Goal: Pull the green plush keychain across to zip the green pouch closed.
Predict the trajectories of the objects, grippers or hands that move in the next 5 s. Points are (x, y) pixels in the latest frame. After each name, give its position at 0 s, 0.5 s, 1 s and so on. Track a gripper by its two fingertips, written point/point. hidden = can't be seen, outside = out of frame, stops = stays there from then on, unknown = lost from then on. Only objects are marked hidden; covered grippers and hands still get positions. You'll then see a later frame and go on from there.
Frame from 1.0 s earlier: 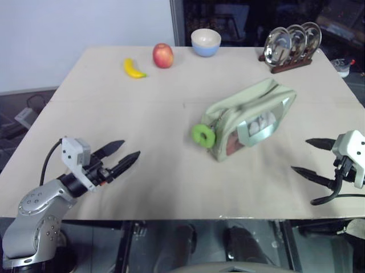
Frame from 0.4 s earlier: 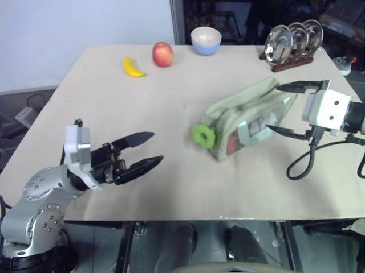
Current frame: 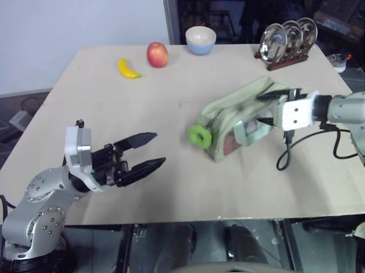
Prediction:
green zippered pouch: (246, 118) (219, 107) (188, 115) (188, 115) (185, 115) stops
green plush keychain: (200, 136) (170, 105) (140, 119) (139, 117) (146, 108) (153, 99) (156, 95) (157, 94) (156, 92) (156, 91) (153, 91)
left gripper: (157, 134)/(166, 159) (136, 127)/(153, 141) (116, 133)/(134, 135) (140, 122)/(143, 125) (136, 109)/(143, 117) (132, 96)/(143, 109) (128, 106)/(137, 117) (142, 122)/(146, 126) (147, 127)/(149, 128) stops
right gripper: (256, 98)/(255, 118) (227, 92)/(226, 98) (181, 103)/(181, 106) (179, 103)/(180, 106) (177, 103)/(177, 106) (174, 102)/(175, 105) (175, 101)/(175, 105) (180, 98)/(178, 103) (177, 78)/(174, 102) (156, 74)/(158, 100) (151, 88)/(152, 95)

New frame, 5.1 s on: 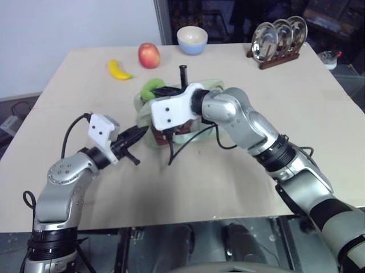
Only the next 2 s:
green zippered pouch: (182, 114) (175, 109) (173, 114) (175, 115) (179, 113)
green plush keychain: (153, 91) (198, 49) (236, 105) (234, 117) (234, 122)
left gripper: (147, 126)/(149, 127) (136, 125)/(139, 126) (132, 121)/(134, 122) (130, 123)/(140, 128) (127, 130)/(147, 142)
right gripper: (150, 90)/(151, 94) (197, 50)/(198, 54) (234, 106)/(233, 109) (236, 115)/(232, 124) (251, 116)/(237, 137)

